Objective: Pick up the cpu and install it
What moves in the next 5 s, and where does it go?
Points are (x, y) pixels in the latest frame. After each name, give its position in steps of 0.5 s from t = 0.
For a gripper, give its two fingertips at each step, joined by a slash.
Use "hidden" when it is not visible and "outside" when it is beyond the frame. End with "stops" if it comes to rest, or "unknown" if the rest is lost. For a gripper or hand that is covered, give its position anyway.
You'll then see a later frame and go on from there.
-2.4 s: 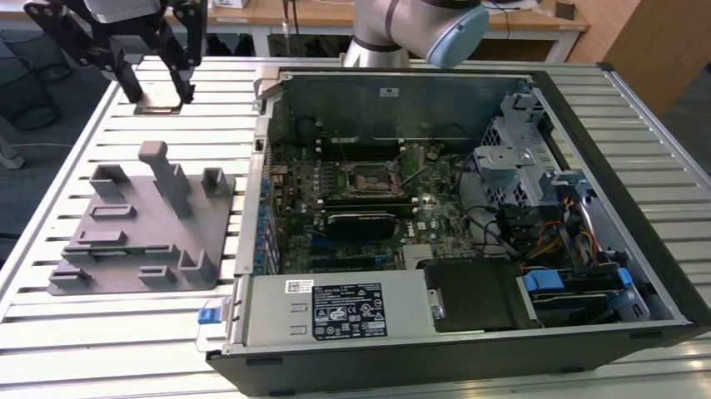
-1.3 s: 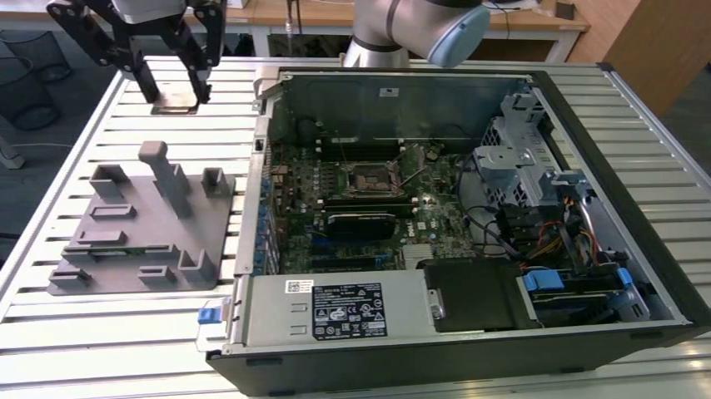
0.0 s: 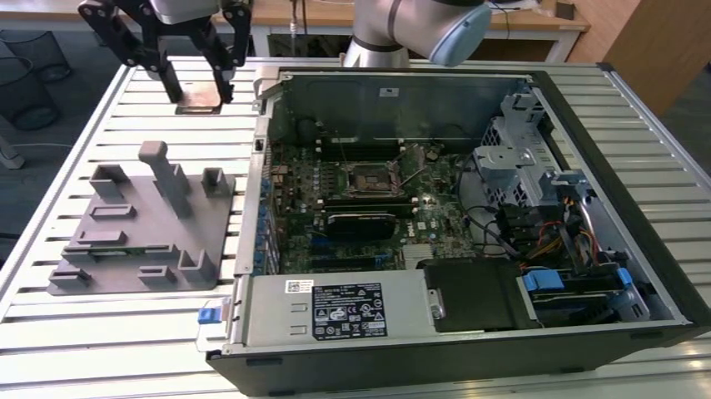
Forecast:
square silver cpu: (199, 98) (211, 98) (220, 98) (231, 98) (241, 98) (249, 98) (256, 98) (263, 98) (271, 98) (279, 98) (286, 98)
gripper: (228, 109)/(186, 109) (238, 109)/(197, 109) (247, 109)/(206, 109) (256, 109)/(215, 109) (267, 109)/(227, 109) (273, 109)/(233, 109) (278, 109)/(238, 109) (283, 109)/(242, 109) (293, 109)/(253, 109) (300, 109)/(260, 109) (308, 109)/(267, 109)

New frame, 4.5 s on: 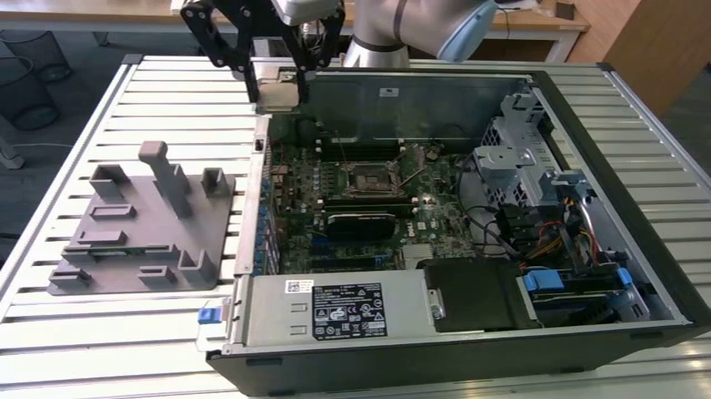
square silver cpu: (279, 98) (286, 98) (293, 97) (299, 96) (309, 94) (319, 91) (329, 88) (335, 86) (338, 86) (343, 85) (349, 85)
gripper: (300, 109)/(260, 109) (308, 109)/(267, 109) (314, 108)/(274, 109) (319, 108)/(280, 108) (322, 106)/(282, 106) (332, 102)/(293, 103) (345, 100)/(307, 100) (352, 98)/(314, 98) (356, 95)/(318, 96) (358, 95)/(321, 95) (365, 96)/(328, 96)

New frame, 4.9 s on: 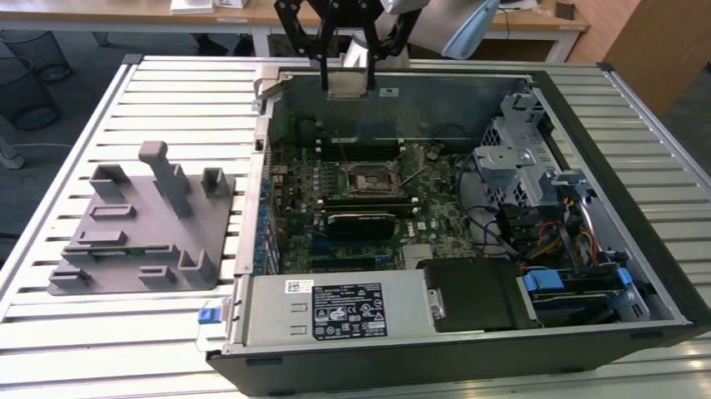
square silver cpu: (348, 85) (355, 85) (363, 84) (371, 83) (378, 83) (380, 84) (380, 85) (379, 87) (378, 90) stops
gripper: (363, 96)/(326, 96) (371, 94)/(334, 95) (378, 93)/(341, 93) (386, 93)/(350, 93) (392, 93)/(356, 93) (396, 94)/(359, 93) (396, 96)/(360, 94) (395, 99)/(360, 95) (395, 102)/(360, 96) stops

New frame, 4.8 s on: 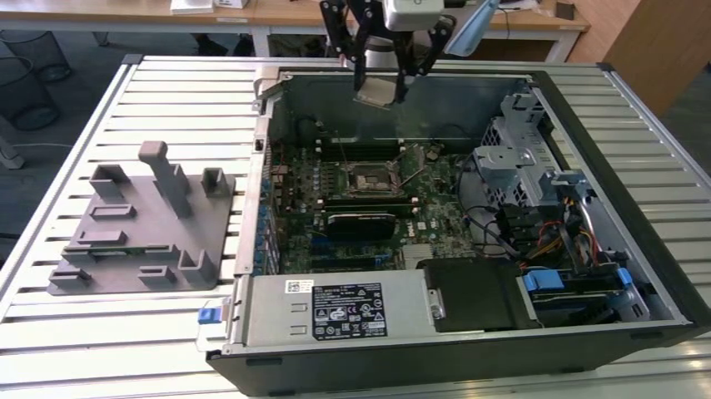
gripper: (394, 107)/(360, 97) (394, 108)/(361, 98) (393, 110)/(362, 98) (392, 113)/(362, 99) (391, 115)/(363, 99) (390, 117)/(364, 100) (388, 119)/(365, 101) (387, 121)/(366, 102) (386, 122)/(367, 103) stops

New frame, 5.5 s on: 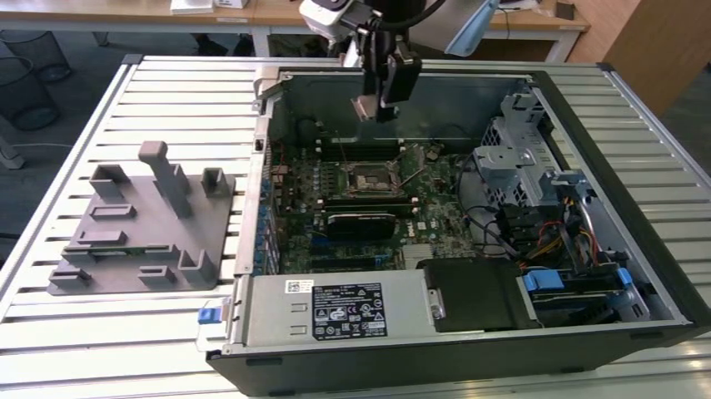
square silver cpu: (373, 106) (373, 108) (373, 110) (373, 112) (372, 116) (372, 121) (376, 123) stops
gripper: (381, 127)/(370, 106) (379, 129)/(371, 107) (378, 130)/(371, 108) (377, 131)/(370, 110) (376, 135)/(370, 114) (375, 139)/(370, 118) (378, 142)/(372, 121) stops

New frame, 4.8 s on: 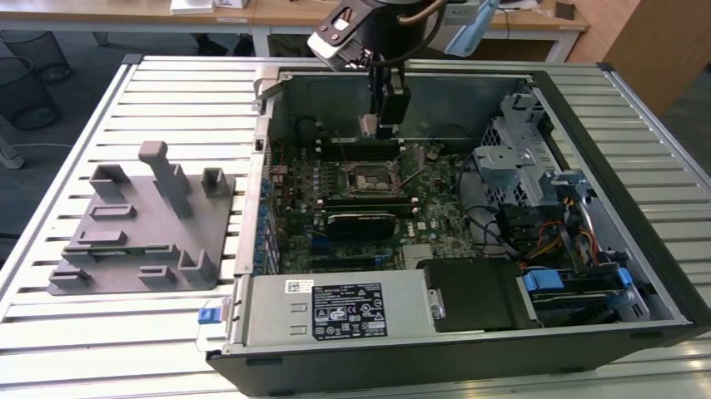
square silver cpu: (378, 126) (378, 127) (378, 129) (378, 132) (377, 136) (377, 139) (377, 143) (377, 146) stops
gripper: (381, 144)/(376, 123) (381, 145)/(376, 124) (380, 148)/(375, 127) (380, 150)/(375, 129) (379, 152)/(375, 132) (379, 156)/(374, 136) (378, 160)/(374, 139) (378, 163)/(373, 143) stops

